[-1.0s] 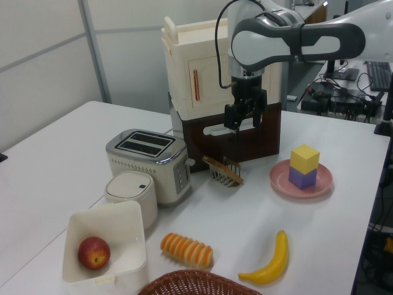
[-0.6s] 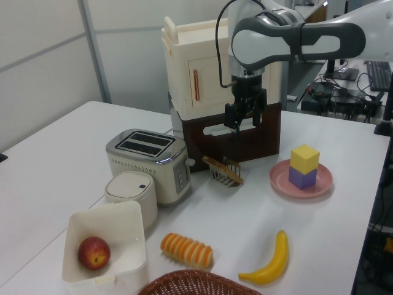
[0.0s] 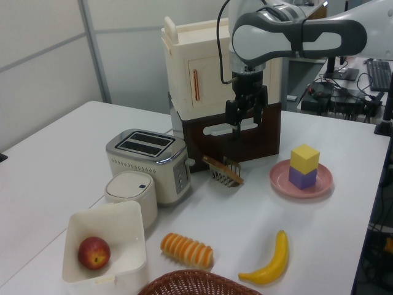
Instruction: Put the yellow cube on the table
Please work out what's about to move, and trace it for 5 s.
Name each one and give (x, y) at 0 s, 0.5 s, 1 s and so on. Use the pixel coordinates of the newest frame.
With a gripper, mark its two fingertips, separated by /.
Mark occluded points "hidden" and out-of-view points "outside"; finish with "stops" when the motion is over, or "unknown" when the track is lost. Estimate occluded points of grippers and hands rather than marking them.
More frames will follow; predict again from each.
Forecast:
yellow cube: (305, 159) (305, 159) (305, 159) (305, 159) (305, 159) (305, 159) (305, 159) (309, 158) (306, 155) (280, 153) (250, 168)
gripper: (256, 124)/(237, 136) (281, 111)/(260, 122) (304, 120)/(284, 133) (310, 125)/(291, 140) (312, 133)/(294, 148) (312, 140)/(294, 154) (315, 142)/(298, 157) (313, 151)/(303, 160) (310, 148)/(300, 157) (283, 144)/(273, 155) (257, 159)/(247, 171)

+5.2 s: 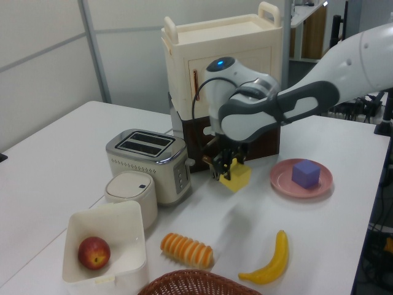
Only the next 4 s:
yellow cube: (235, 176) (228, 185) (226, 196) (228, 204) stops
gripper: (241, 167)/(229, 177) (233, 176)/(221, 185) (230, 186)/(218, 197) (235, 179)/(217, 198) (238, 155)/(221, 175) (245, 128)/(222, 143) (262, 108)/(241, 119) (259, 110)/(239, 121) unknown

